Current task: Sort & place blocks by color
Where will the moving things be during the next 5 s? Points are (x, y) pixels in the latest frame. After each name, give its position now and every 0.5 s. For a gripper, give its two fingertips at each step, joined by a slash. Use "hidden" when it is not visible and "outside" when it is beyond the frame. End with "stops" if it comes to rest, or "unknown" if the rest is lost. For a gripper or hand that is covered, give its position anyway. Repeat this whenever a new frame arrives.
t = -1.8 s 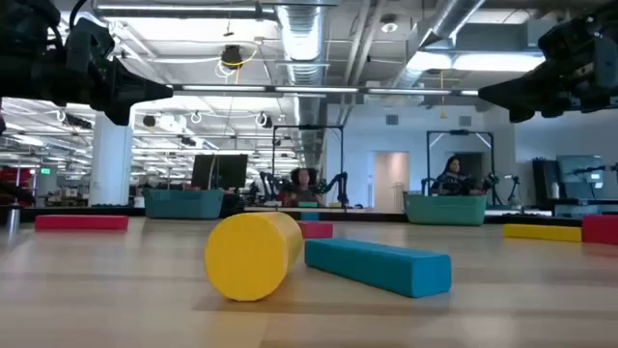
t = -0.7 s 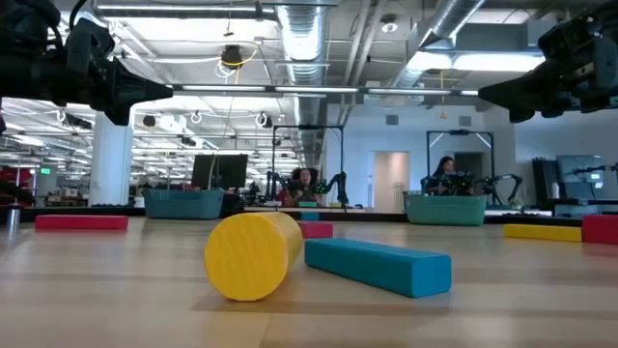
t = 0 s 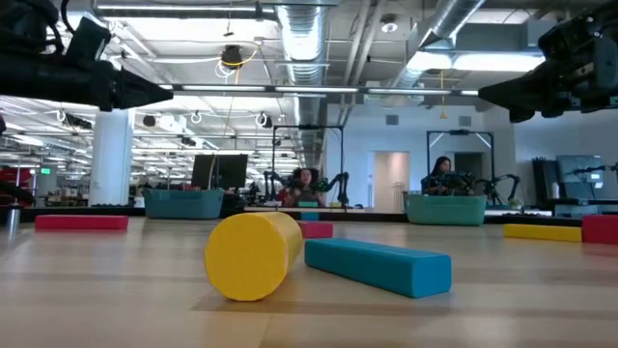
long yellow block: (543, 232) (543, 232) (543, 232) (543, 232) (543, 232) (543, 232) (543, 232) (543, 232) (543, 232) (543, 232) (527, 217)
robot's left gripper: (172, 98)/(172, 98) (171, 96)/(171, 96) (170, 73)/(170, 73) (162, 85)/(162, 85) (182, 69)/(182, 63) (217, 72)/(222, 60) (227, 72)/(230, 63) (225, 133)/(227, 127) (255, 108)/(259, 101) (260, 97)/(264, 93) (256, 102)/(262, 97)
robot's right gripper: (480, 98)/(479, 99) (473, 107)/(473, 106) (470, 99)/(470, 97) (475, 97)/(475, 99) (474, 35)/(474, 37) (394, 52)/(395, 57) (357, 75)/(366, 82) (432, 143)/(441, 144) (480, 175)/(492, 178) (530, 221)/(543, 217) (528, 232)/(534, 230)

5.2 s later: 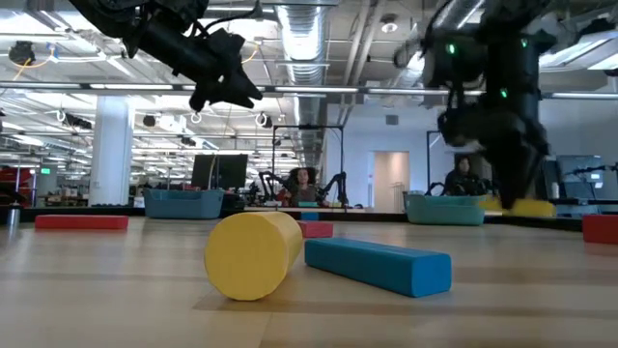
long yellow block: (517, 207) (404, 130) (376, 113) (352, 96) (308, 99) (236, 108) (197, 125) (211, 150) (220, 151) (212, 159) (199, 184)
robot's left gripper: (254, 105)/(262, 98) (307, 107)/(314, 88) (347, 99)/(354, 77) (345, 99)/(351, 78) (270, 59)/(279, 48) (225, 45)/(235, 36) (208, 60)/(219, 55) (202, 63)/(213, 59) (201, 62)/(214, 58) (198, 64)/(212, 60) (194, 67)/(209, 62)
robot's right gripper: (502, 204)/(507, 204) (398, 131)/(399, 130) (374, 113)/(377, 108) (350, 95)/(356, 92) (298, 104)/(305, 105) (229, 110)/(237, 112) (191, 121)/(198, 126) (210, 141)/(217, 147) (209, 154)/(215, 161) (209, 154)/(215, 160) (207, 151)/(220, 164)

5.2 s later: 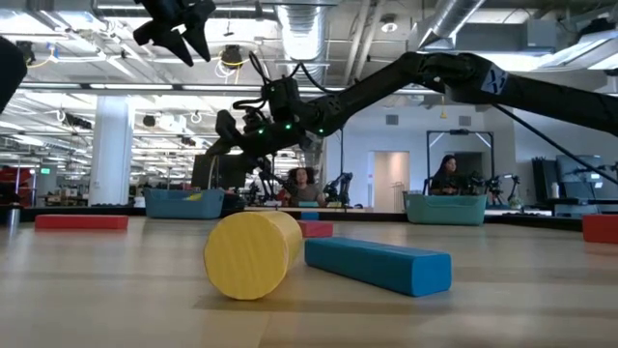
robot's left gripper: (194, 66)/(209, 62) (201, 62)/(216, 58) (236, 60)/(249, 50) (277, 62)/(287, 45) (319, 40)/(323, 21) (325, 22)/(327, 3) outside outside outside outside (249, 23)/outside
robot's right gripper: (206, 152)/(219, 165) (233, 89)/(245, 101) (301, 101)/(308, 108) (384, 83)/(389, 88) (453, 146)/(453, 146) (456, 137)/(457, 138) (539, 122)/(539, 122) outside outside outside outside

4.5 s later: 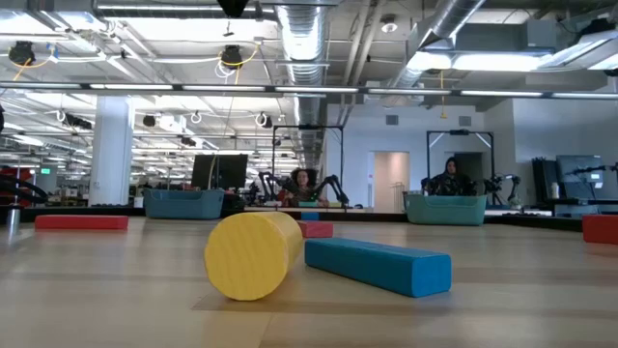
short yellow block: hidden hidden hidden hidden hidden (616, 225) (484, 205) (361, 166) (269, 140) (214, 146) (202, 166)
robot's left gripper: outside (249, 23)/outside (226, 65)/(220, 45) (214, 77)/(205, 58) (214, 78)/(205, 59) (216, 87)/(212, 73) (225, 72)/(226, 60) (216, 75)/(221, 65) (186, 101)/(198, 96) (169, 87)/(184, 81) (152, 93)/(168, 88)
robot's right gripper: outside outside outside outside outside outside (481, 219)/(496, 223) (317, 147)/(328, 160) (261, 145)/(270, 157) (202, 141)/(210, 151) (199, 154)/(208, 163)

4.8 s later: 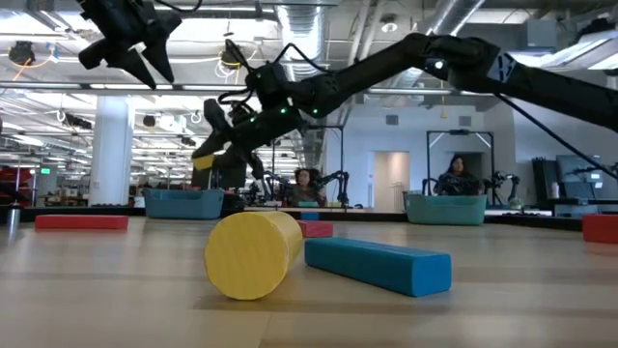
short yellow block: (204, 159) (199, 176) (195, 192) hidden hidden hidden hidden hidden hidden hidden hidden
robot's left gripper: (157, 88)/(172, 83) (150, 95)/(167, 91) (153, 105)/(170, 101) (160, 116)/(177, 112) (196, 78)/(210, 68) (223, 65)/(232, 51) (226, 75)/(232, 62) (238, 78)/(243, 65) (239, 55)/(243, 39) (204, 63)/(211, 54) (197, 55)/(207, 39)
robot's right gripper: (196, 155)/(204, 164) (205, 164)/(214, 171) (204, 162)/(216, 171) (200, 159)/(214, 171) (242, 73)/(254, 84) (258, 112)/(270, 120) (278, 111)/(291, 124) (292, 138)/(311, 156) (349, 78)/(318, 95) (287, 96)/(258, 102) (335, 223)/(260, 207)

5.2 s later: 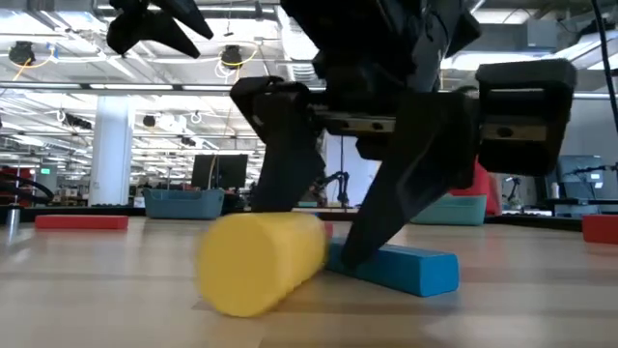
yellow cylinder: (262, 261) (280, 264) (272, 269) (223, 275) (237, 274) (273, 274) (288, 274) (287, 274) (274, 270) (234, 258) (194, 246)
robot's left gripper: (199, 53)/(210, 36) (206, 47)/(216, 28) (208, 59)/(218, 43) (206, 59)/(213, 43) (203, 54)/(205, 45) (219, 69)/(218, 66) (204, 83)/(202, 81) (207, 80)/(205, 79) (207, 80)/(205, 80) (188, 99)/(185, 102) (163, 124)/(159, 129)
robot's right gripper: (350, 257)/(262, 231) (357, 266)/(247, 233) (340, 256)/(260, 235) (274, 170)/(229, 174) (249, 137)/(232, 173) (174, 66)/(239, 132) (337, 160)/(428, 200) (276, 155)/(364, 201) (235, 169)/(356, 229) (238, 266)/(337, 306) (241, 166)/(293, 205)

